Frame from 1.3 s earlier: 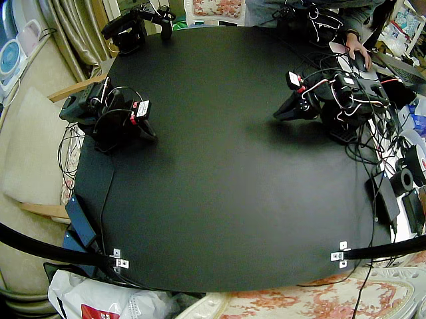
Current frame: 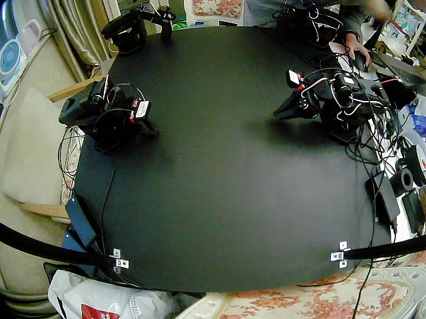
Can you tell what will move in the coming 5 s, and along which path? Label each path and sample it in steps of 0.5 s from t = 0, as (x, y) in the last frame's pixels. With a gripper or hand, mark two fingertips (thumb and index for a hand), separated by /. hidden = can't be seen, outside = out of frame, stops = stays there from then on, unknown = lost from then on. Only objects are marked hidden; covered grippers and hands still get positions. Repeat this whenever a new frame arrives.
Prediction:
left gripper: (158, 134)/(159, 132) (158, 134)/(159, 132) (158, 134)/(159, 132) (158, 134)/(158, 132) (158, 134)/(159, 131) (158, 134)/(159, 131) (163, 131)/(164, 127) (171, 116)/(172, 111) (173, 97)/(174, 91) (173, 94)/(174, 88) (156, 52)/(155, 46)
right gripper: (275, 118)/(273, 114) (275, 118)/(273, 114) (275, 118)/(273, 114) (275, 118)/(273, 114) (275, 117)/(273, 114) (275, 117)/(273, 114) (268, 108)/(266, 105) (257, 89)/(255, 85) (254, 83)/(253, 79) (254, 85)/(253, 81) (260, 100)/(258, 96)
operator's left hand: outside outside outside outside outside outside (156, 12)/(175, 9) (163, 3)/(180, 1) (162, 1)/(178, 1) (160, 2)/(178, 1) outside
operator's right hand: (353, 58)/(367, 67) (353, 58)/(368, 68) (353, 58)/(369, 68) (349, 56)/(363, 65) (328, 42)/(331, 48) (307, 29)/(300, 30) (286, 10)/(272, 8) (285, 6)/(275, 3) (287, 7)/(277, 2) (287, 7)/(278, 2) (290, 15)/(274, 8)
second person's gesturing hand: outside outside outside outside outside outside outside (235, 44)/(239, 35) (213, 39)/(220, 31) (214, 13)/(223, 7) outside

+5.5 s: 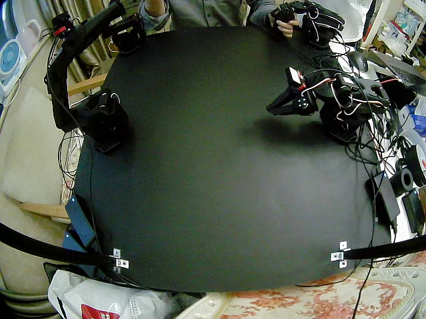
left gripper: (124, 11)/(120, 5) (129, 14)/(126, 8) (134, 17)/(131, 12) (138, 20)/(136, 15) (148, 61)/(147, 56) (158, 102)/(159, 97) (164, 136)/(165, 132) (160, 137)/(161, 135) (160, 137)/(161, 134) (161, 134)/(162, 131) (162, 131)/(162, 128)
right gripper: (268, 112)/(266, 108) (270, 113)/(268, 109) (271, 113)/(269, 110) (272, 114)/(270, 111) (271, 112)/(269, 108) (269, 109)/(267, 106) (265, 104)/(263, 100) (269, 109)/(267, 106) (270, 111)/(268, 108) (273, 56)/(273, 53) (277, 20)/(279, 16)
operator's right hand: (298, 22)/(278, 21) (298, 22)/(277, 21) (298, 22)/(277, 21) (298, 21)/(277, 21) (296, 19)/(278, 17) (295, 17)/(279, 14) (294, 16)/(279, 12) (297, 20)/(279, 18) (296, 19)/(272, 13) outside outside
second person's gesturing hand: outside outside outside outside outside outside (270, 56)/(247, 104) (243, 64)/(234, 87) (209, 83)/(207, 109) (155, 39)/(148, 68) (120, 2)/(109, 33)

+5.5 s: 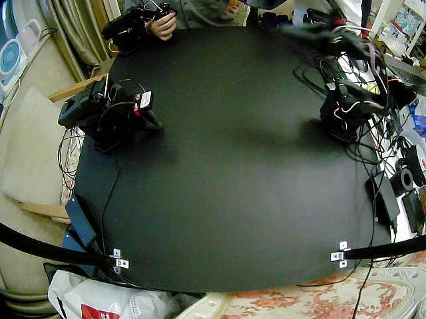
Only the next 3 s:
left gripper: (162, 129)/(162, 126) (161, 128)/(162, 124) (162, 128)/(163, 124) (163, 127)/(164, 123) (164, 126)/(164, 122) (163, 125)/(164, 121) (157, 138)/(158, 135)
right gripper: (280, 32)/(281, 27) (271, 48)/(270, 43) (272, 54)/(270, 50) (269, 54)/(267, 50) (265, 49)/(264, 45) (261, 78)/(260, 74) (271, 113)/(270, 109)
operator's left hand: (149, 20)/(175, 13) (149, 20)/(175, 13) (149, 20)/(174, 13) (149, 19)/(175, 12) (150, 19)/(176, 11) (149, 19)/(175, 12) (147, 24)/(171, 21)
operator's right hand: outside outside outside outside outside (294, 17)/(268, 9) (299, 22)/(275, 20)
second person's gesturing hand: outside (190, 27)/(206, 32) (176, 13)/(161, 49) (186, 24)/(167, 65) (200, 16)/(192, 42) outside (385, 49)/(393, 58)

